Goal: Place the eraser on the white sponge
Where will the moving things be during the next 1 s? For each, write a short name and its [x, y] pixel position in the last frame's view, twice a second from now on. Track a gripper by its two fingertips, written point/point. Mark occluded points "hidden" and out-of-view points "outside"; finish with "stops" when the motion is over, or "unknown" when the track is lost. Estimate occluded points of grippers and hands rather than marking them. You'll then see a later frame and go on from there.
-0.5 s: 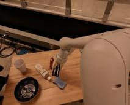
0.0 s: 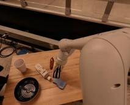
black and white striped eraser: [57, 72] [57, 76] [57, 77]
robot's right gripper: [55, 71]/[58, 71] [53, 76]/[63, 77] [54, 75]/[61, 76]

